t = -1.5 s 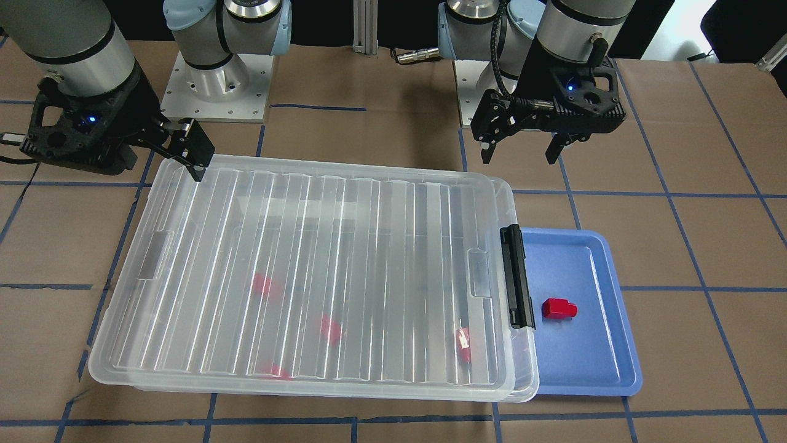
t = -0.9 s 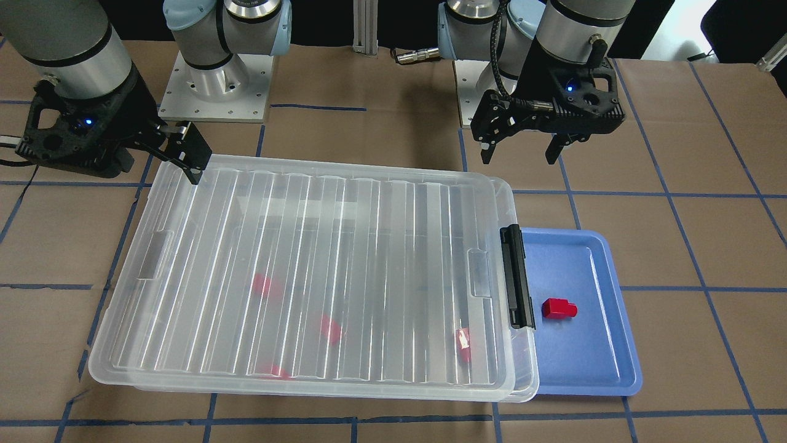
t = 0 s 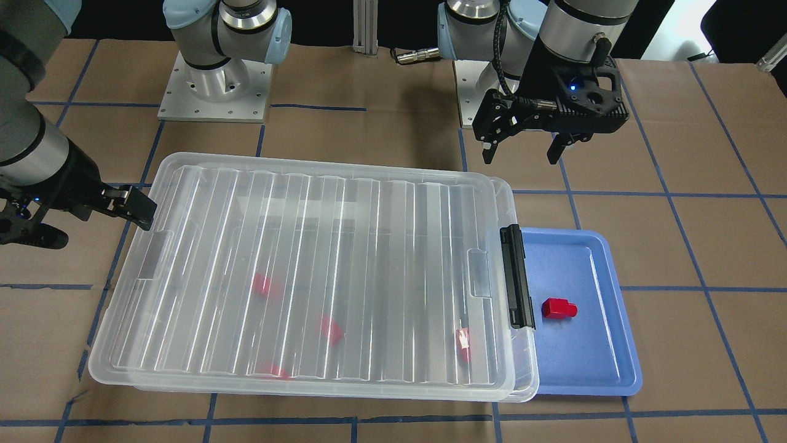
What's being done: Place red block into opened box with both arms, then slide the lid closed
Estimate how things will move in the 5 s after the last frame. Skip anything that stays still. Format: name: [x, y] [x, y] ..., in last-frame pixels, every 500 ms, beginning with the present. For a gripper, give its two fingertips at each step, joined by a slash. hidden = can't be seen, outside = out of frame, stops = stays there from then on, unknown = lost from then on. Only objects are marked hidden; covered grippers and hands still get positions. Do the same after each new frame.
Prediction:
clear ribbed plastic lid: [317, 273] [316, 273] [315, 273] [314, 273] [288, 272] [259, 270] [233, 268] [213, 268] [194, 266] [176, 264] [167, 264]
robot's left gripper: [547, 162]/[488, 161] [549, 173]/[491, 174] [549, 174]/[491, 176] [550, 175]/[492, 177] [553, 175]/[495, 178] [559, 183]/[500, 181] [588, 212]/[532, 191] [602, 266]/[561, 225] [593, 315]/[569, 267] [577, 330]/[565, 284] [565, 334]/[557, 290]
robot's right gripper: [147, 223]/[91, 213] [139, 231]/[86, 222] [155, 231]/[104, 224] [150, 232]/[98, 224] [135, 232]/[81, 225] [108, 226]/[50, 218] [80, 220]/[20, 213] [54, 221]/outside [30, 214]/outside [19, 210]/outside [5, 205]/outside

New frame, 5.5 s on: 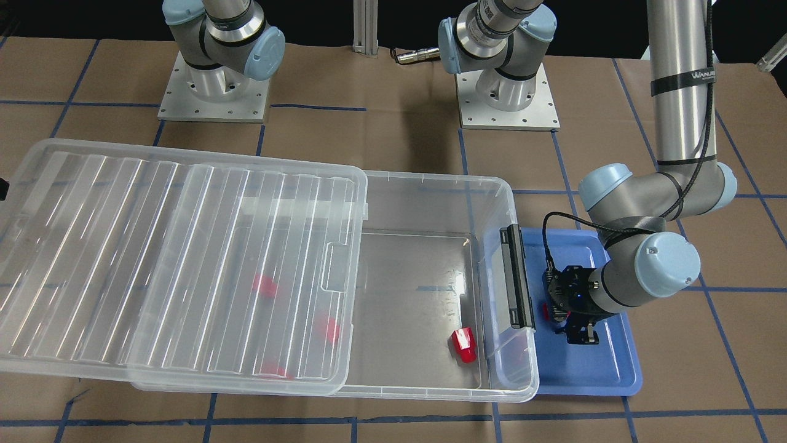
red block: [559, 309] [568, 290] [576, 271] [542, 267] [480, 272] [445, 281] [433, 293] stops
robot's left gripper: [559, 333]/[552, 298] [561, 323]/[557, 306] [577, 292]/[572, 274] [537, 265]/[532, 246] [464, 276]/[460, 257] [442, 298]/[440, 280] [429, 302]/[427, 285] [432, 314]/[429, 281] [462, 304]/[440, 260] [501, 258]/[452, 231] [523, 209]/[463, 202]
robot's right gripper: outside outside [25, 175]/outside [139, 166]/[74, 148] [188, 167]/[124, 151] [189, 167]/[125, 154] [188, 167]/[123, 154] [187, 164]/[123, 152] [177, 167]/[112, 154] [58, 170]/outside outside

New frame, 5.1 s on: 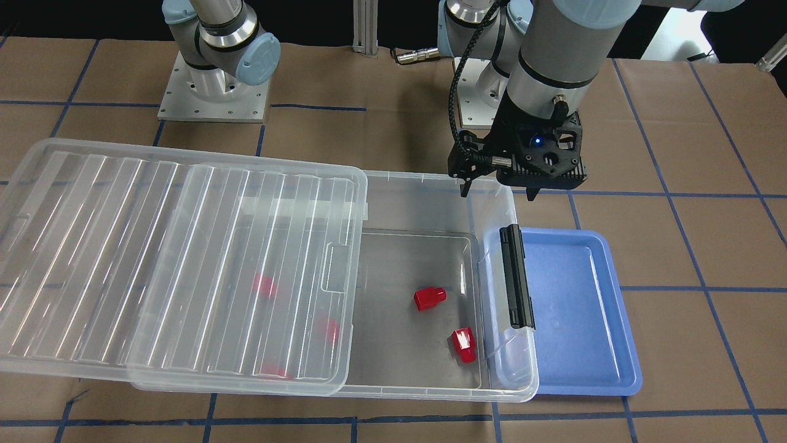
clear ribbed plastic lid: [159, 263] [160, 264] [162, 264] [167, 265] [183, 267] [200, 269] [221, 270] [241, 272] [245, 272] [246, 272] [257, 272]
robot's left gripper: [526, 198]/[466, 194] [536, 171]/[475, 169] [548, 154]/[488, 153] [554, 153]/[495, 152] stops
robot's right gripper: outside outside outside outside [2, 225]/outside [21, 230]/outside [45, 236]/outside [70, 240]/[19, 231] [84, 240]/[32, 233] [109, 244]/[59, 240] [130, 246]/[84, 243]

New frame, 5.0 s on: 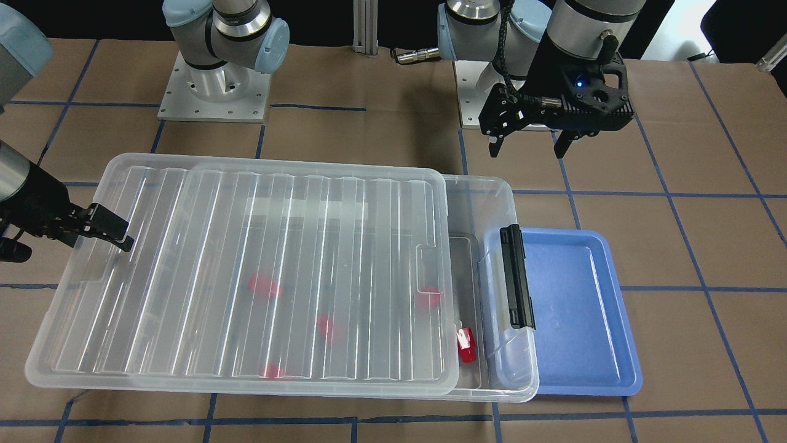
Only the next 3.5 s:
clear ribbed plastic lid: [255, 272] [286, 273] [318, 273] [323, 274] stops
robot's right gripper: [129, 246]/[82, 243] [156, 245]/[110, 243] [186, 244]/[140, 242] [193, 244]/[145, 243] [147, 241]/[88, 239] [137, 210]/[75, 198] [196, 176]/[137, 164] [198, 157]/[137, 145]

